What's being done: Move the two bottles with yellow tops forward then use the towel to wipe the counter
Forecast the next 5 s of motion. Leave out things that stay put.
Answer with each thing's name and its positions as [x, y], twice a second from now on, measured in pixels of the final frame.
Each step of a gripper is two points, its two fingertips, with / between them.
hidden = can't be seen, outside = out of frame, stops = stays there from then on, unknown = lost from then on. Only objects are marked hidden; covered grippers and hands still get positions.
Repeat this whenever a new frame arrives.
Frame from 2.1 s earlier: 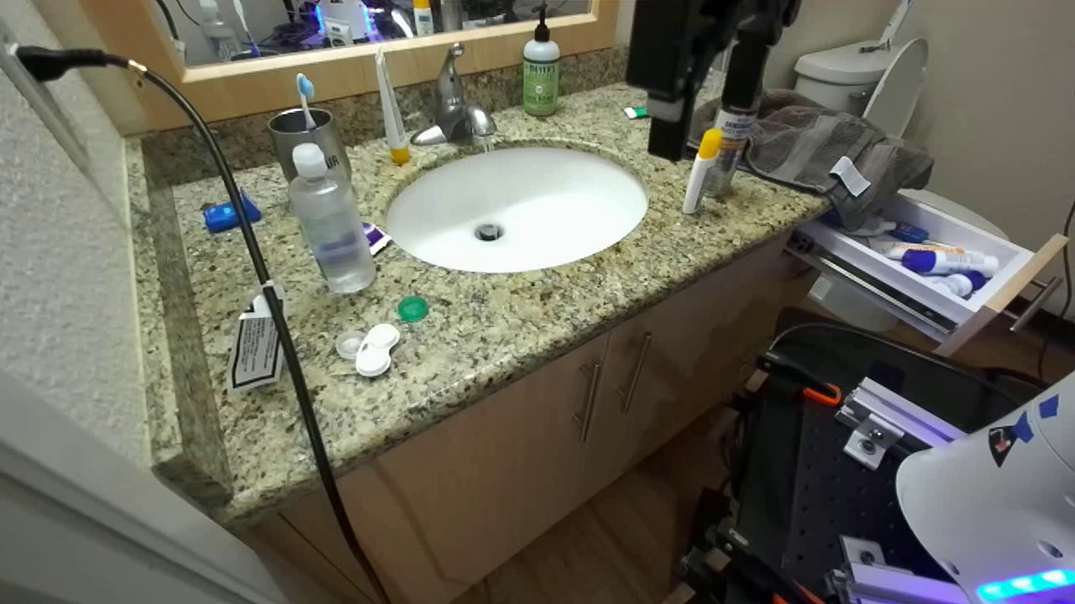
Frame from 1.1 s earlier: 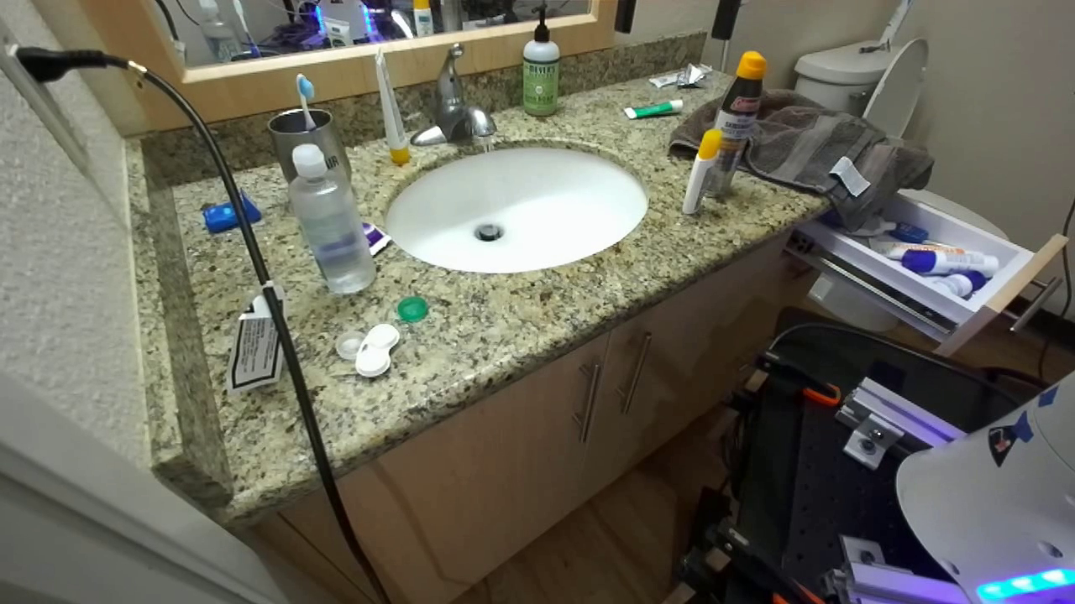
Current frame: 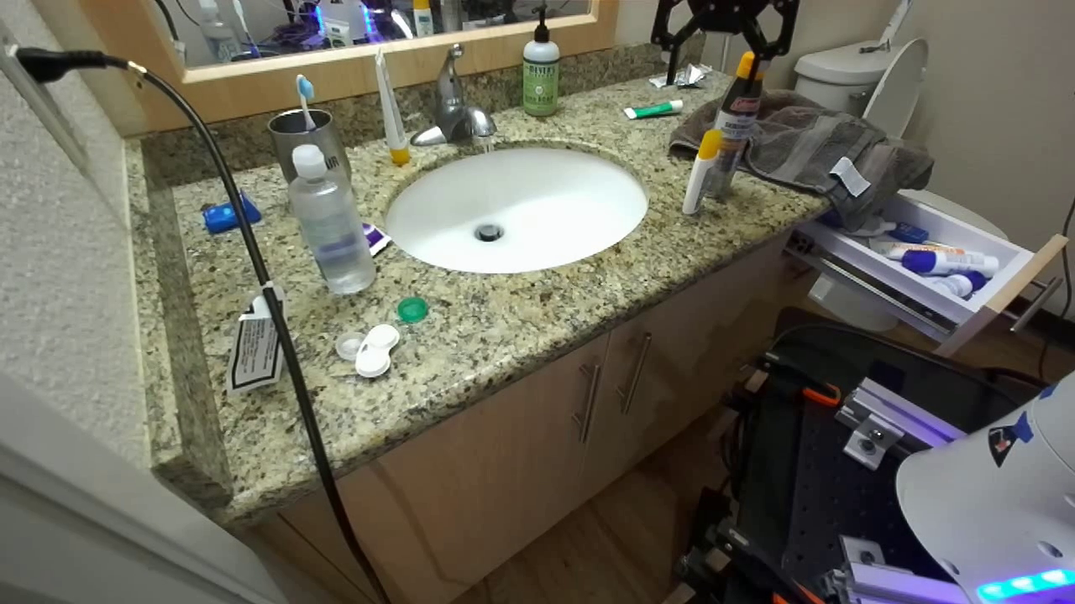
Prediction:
small white bottle with yellow cap: [700, 171] [700, 171] [700, 171] [700, 171] [700, 171] [704, 172] [690, 119] [668, 38] hidden hidden hidden
gripper: [744, 89]/[673, 81] [756, 96]/[687, 90] [742, 117]/[673, 112] [735, 139]/[669, 136] [735, 148]/[669, 146] [726, 156]/[689, 154] [714, 155]/[696, 154] [685, 37]/[666, 32] outside outside outside

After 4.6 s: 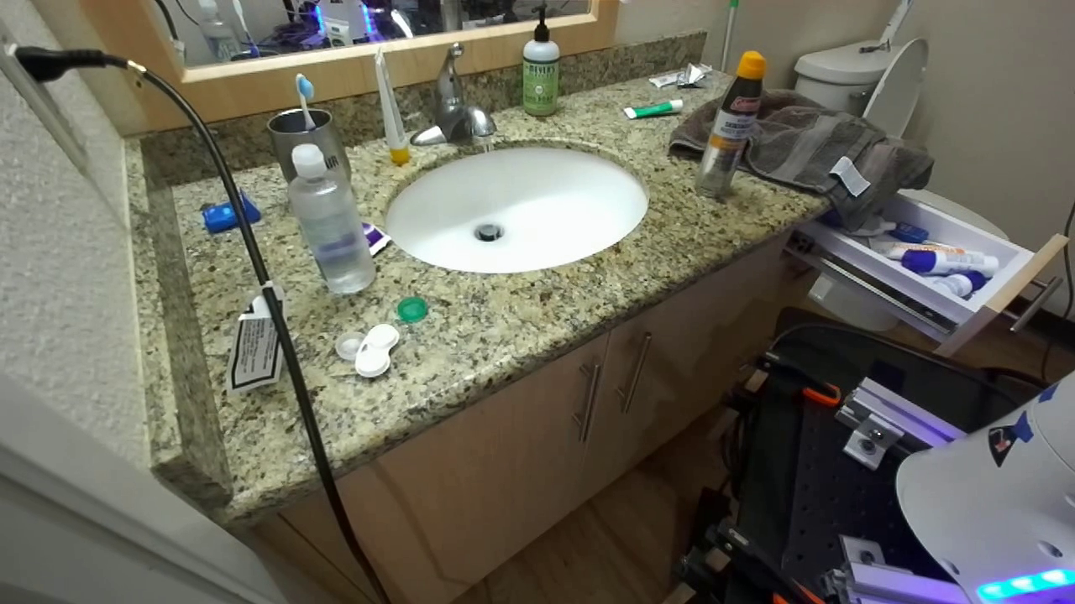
small white bottle with yellow cap: hidden [595, 0] [596, 3] [593, 23] [589, 68] [592, 88] [601, 92] stops
gripper: outside outside outside outside [596, 54]/[588, 48] [602, 80]/[596, 75] [616, 84]/[608, 78] [612, 54]/[594, 39] outside outside outside

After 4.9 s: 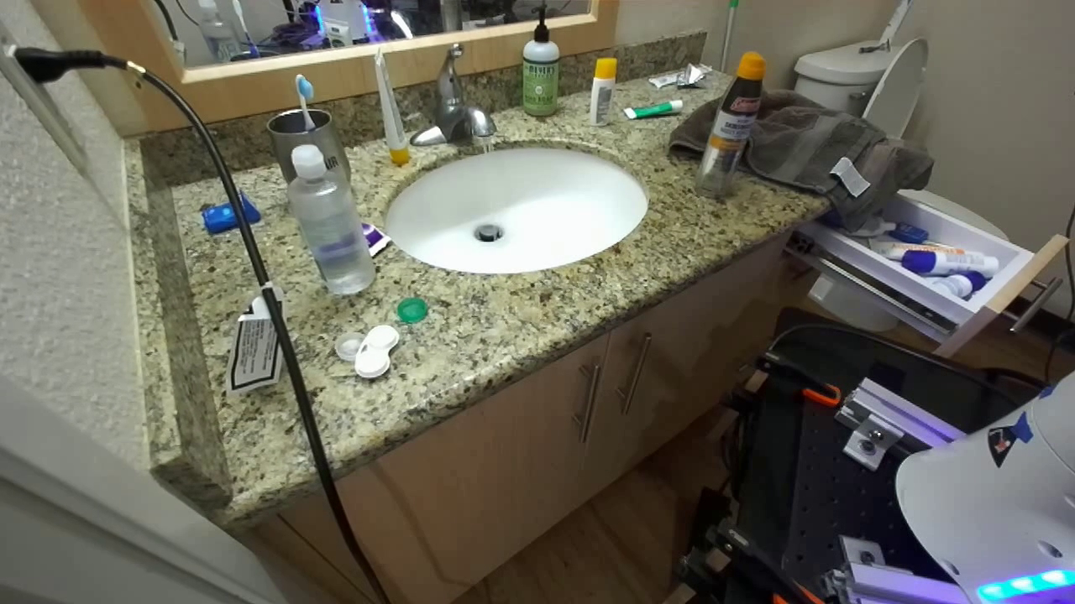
gripper: outside outside outside outside/[681, 10] [753, 16]/[695, 41] [743, 20]/[687, 43] [717, 85]/[673, 110] [737, 96]/[695, 124] [778, 69]/[735, 93] [844, 49]/[801, 72] [911, 26]/[871, 45]

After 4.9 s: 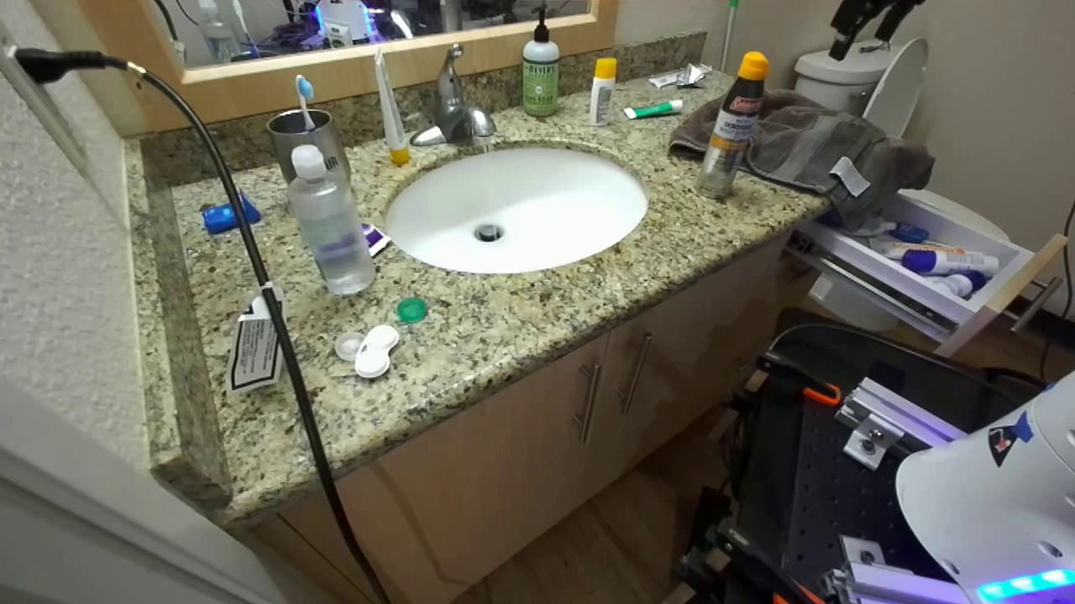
tall spray can with yellow cap: [731, 128] [731, 128] [731, 128] [731, 128] [731, 128] [731, 128] [731, 128] [731, 128] [731, 128] [729, 128] [727, 99]
gripper: [879, 38]/[838, 58] [891, 11]/[845, 30] [881, 5]/[837, 29] outside outside [806, 18]/[809, 51] [792, 16]/[787, 47] [766, 50]/[756, 75] [764, 76]/[752, 101] [760, 88]/[750, 108] [755, 90]/[748, 104]

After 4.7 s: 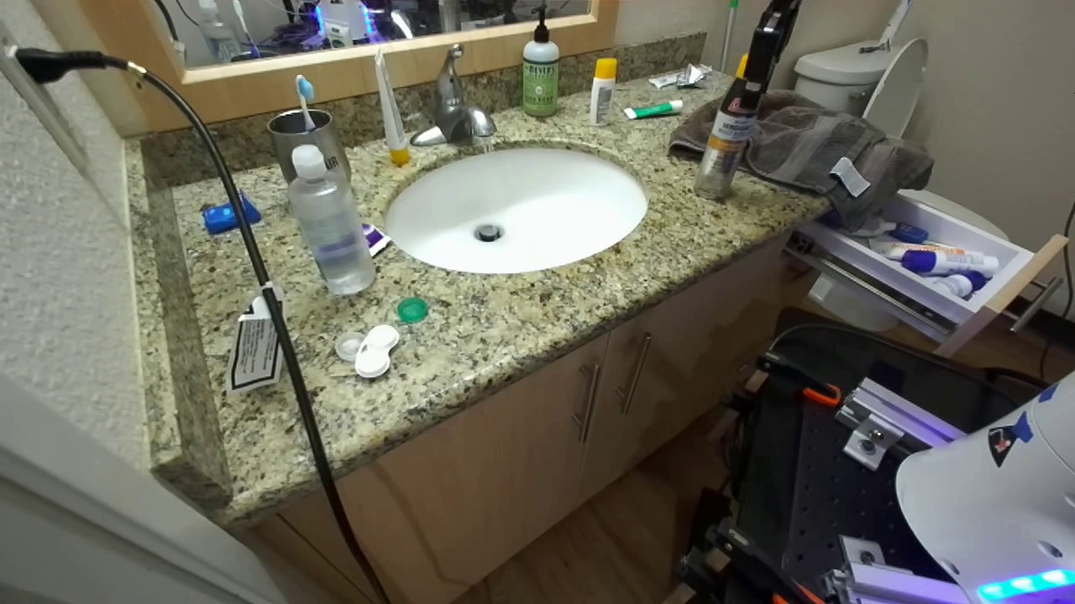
tall spray can with yellow cap: [729, 128] [727, 84] [724, 41] [722, 8] [691, 9] [644, 17] [632, 36] [626, 45] [632, 79] stops
gripper: [757, 90]/[749, 106] [754, 88]/[747, 102] outside/[746, 2] outside outside outside [652, 10]/[634, 16] [647, 14]/[628, 20] [652, 41]/[634, 49] [658, 50]/[639, 58] [670, 41]/[637, 53]

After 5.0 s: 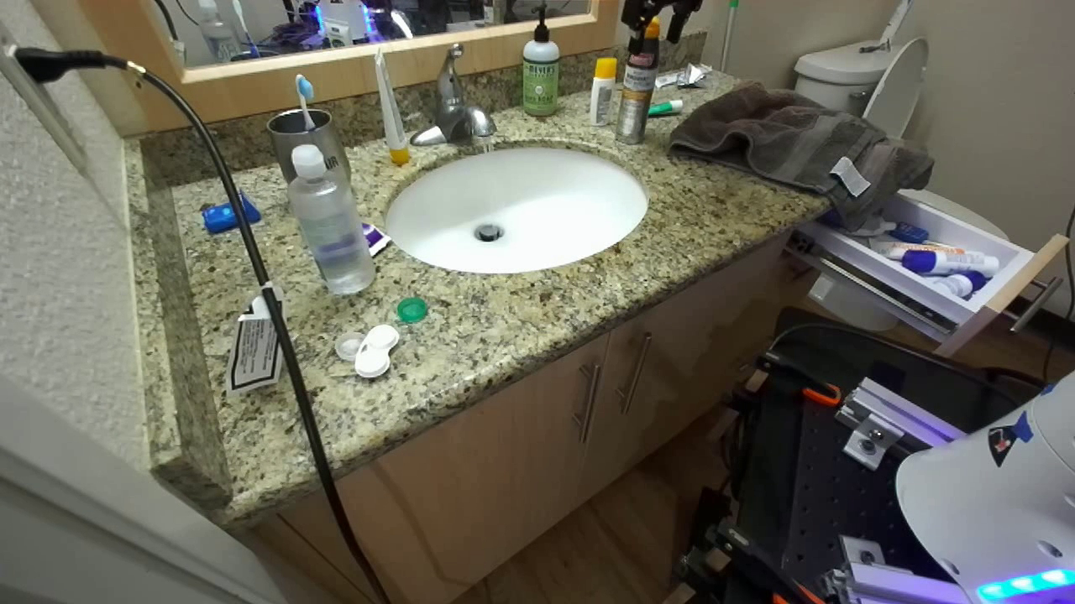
gripper: [670, 41]/[637, 53] outside/[677, 8] outside/[749, 9] [762, 61]/[725, 66] [761, 68]/[723, 73] [774, 77]/[730, 84] [765, 106]/[717, 106] [759, 94]/[711, 82] [788, 84]/[738, 74] [751, 95]/[704, 84] [756, 107]/[709, 100]

